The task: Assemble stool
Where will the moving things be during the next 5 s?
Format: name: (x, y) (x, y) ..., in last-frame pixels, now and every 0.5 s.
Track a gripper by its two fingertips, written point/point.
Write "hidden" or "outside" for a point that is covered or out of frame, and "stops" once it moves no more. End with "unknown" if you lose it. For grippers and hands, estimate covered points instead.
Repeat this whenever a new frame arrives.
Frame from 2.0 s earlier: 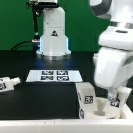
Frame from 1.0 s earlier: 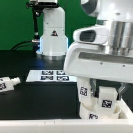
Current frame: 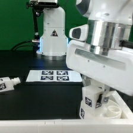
white stool leg: (93, 102) (91, 102) (88, 101) stops
gripper: (89, 96)/(100, 101) (86, 96)/(94, 102) (74, 75)/(91, 83) (74, 72)/(90, 80) (45, 66)/(58, 70) (40, 70)/(52, 75) (20, 70)/(29, 75) (12, 71)/(19, 77) (9, 71)/(15, 77) (5, 74)/(11, 80) (1, 75)/(7, 81)

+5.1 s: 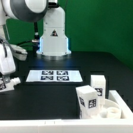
white stool leg: (5, 84) (5, 84) (10, 83) (14, 82) (17, 83) (17, 83) (17, 83) (17, 83) hidden (15, 80) (15, 72)
gripper: outside/(6, 81) outside/(6, 88) (6, 82)/(13, 84) (7, 81)/(17, 81) (11, 83)/(22, 82) (8, 81)/(29, 80) (9, 80)/(29, 79) (5, 79)/(25, 79) (5, 83)/(25, 84) (9, 84)/(21, 84) (9, 66)/(20, 67)

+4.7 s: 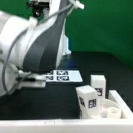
white stool leg: (15, 80) (15, 66) (45, 49) (55, 49) (69, 46) (97, 52) (113, 64) (115, 72) (117, 79) (117, 88) (116, 93)
gripper: (9, 82)/(20, 82) (7, 65)/(19, 65) (33, 49)/(47, 49) (32, 49)/(46, 49) (66, 33)/(81, 33) (92, 40)/(107, 40) (104, 48)/(119, 48) (108, 62)/(123, 62) (109, 70)/(123, 70) (110, 78)/(124, 78) (109, 84)/(123, 84)

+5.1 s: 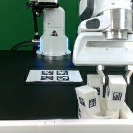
white stool leg: (95, 91) (95, 91) (95, 91) (95, 91) (95, 91) (95, 91) (95, 91) (99, 91) (100, 91) stops
white stool leg: (116, 94) (115, 95) (114, 95) (114, 96) (113, 96) (113, 96) (113, 96) (116, 97) (118, 98) (118, 100) (118, 100)
gripper: (108, 85)/(122, 85) (106, 86)/(124, 86) (101, 86)/(128, 86) (105, 80)/outside (98, 83)/(128, 85) (100, 90)/(128, 94) (105, 91)/(121, 94) (111, 92)/(121, 96) (114, 92)/(118, 97) (114, 91)/(118, 97) (111, 78)/(132, 82)

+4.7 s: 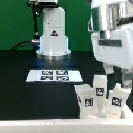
white stool leg: (118, 100) (118, 100) (118, 100) (118, 100) (118, 100) (118, 100) (117, 101) (116, 102) (115, 102) (112, 101) (112, 100)
gripper: (112, 84)/(123, 90) (109, 79)/outside (107, 81)/outside (111, 88)/(132, 83) (113, 91)/(127, 84) (111, 96)/(118, 88) (110, 93)/(118, 90) (107, 92)/(121, 92) (109, 91)/(123, 94) (110, 90)/(123, 95) (116, 90)/(121, 95)

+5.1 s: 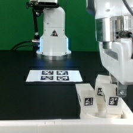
white stool leg: (87, 100) (88, 100) (86, 100) (85, 100) (85, 100) (85, 100) (85, 100) (85, 100) (84, 100) (85, 99) (86, 99)
white stool leg: (102, 91) (102, 91) (99, 91) (99, 91) (99, 91) (99, 91) (99, 91) (99, 91) (99, 91) (102, 91) (103, 91)
white stool leg: (112, 100) (113, 99) (110, 100) (110, 100) (110, 100) (110, 100) (110, 100) (110, 100) (111, 100) (112, 101) (114, 101)
gripper: (116, 90)/(120, 95) (122, 92)/(120, 95) (121, 83)/(125, 90) (115, 78)/outside (110, 74)/outside (108, 82)/outside (107, 86)/(129, 81) (100, 97)/(124, 93) (105, 96)/(118, 95) (105, 96)/(119, 98) (105, 95)/(118, 99)

